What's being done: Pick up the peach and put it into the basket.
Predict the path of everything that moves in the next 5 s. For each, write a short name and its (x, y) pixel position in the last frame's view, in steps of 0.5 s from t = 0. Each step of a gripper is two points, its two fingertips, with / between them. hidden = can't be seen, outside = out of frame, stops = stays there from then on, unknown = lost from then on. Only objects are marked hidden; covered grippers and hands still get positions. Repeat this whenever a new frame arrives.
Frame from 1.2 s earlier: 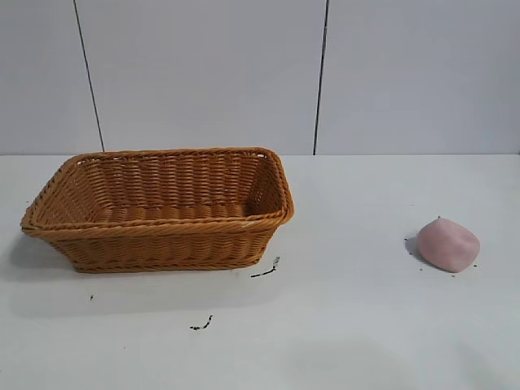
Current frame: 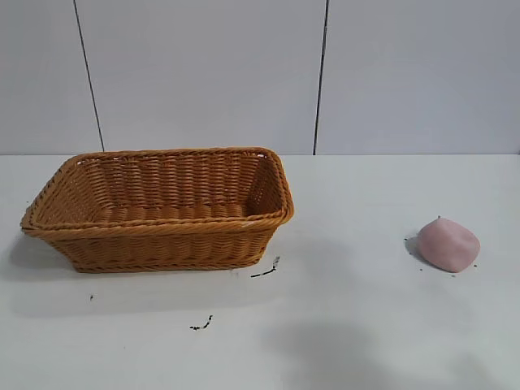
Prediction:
pink peach: (448, 245) (448, 245) (448, 245) (448, 245) (449, 242) (457, 182) (414, 89) (304, 97) (198, 176) (191, 208) (187, 210)
black robot gripper: outside (479, 172)/(518, 175) (432, 196)/(500, 199) (408, 238)/(486, 240) (425, 249)/(474, 240) (444, 189)/(476, 171) (402, 95)/(434, 74) (294, 103)/(321, 83) (187, 182)/(212, 166) (168, 180)/(235, 167) (225, 112)/(293, 108)

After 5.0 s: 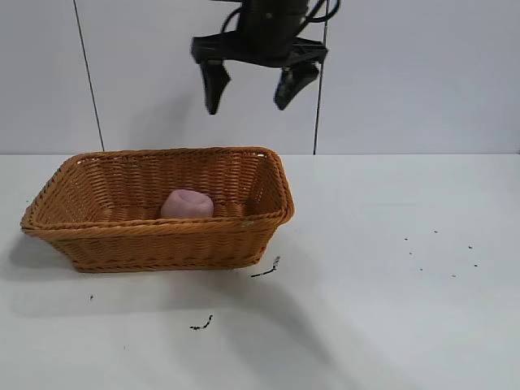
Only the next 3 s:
black robot gripper: (212, 114)/(280, 110) (337, 99)/(402, 100) (397, 83)/(469, 87) (419, 67)/(499, 73) outside outside outside

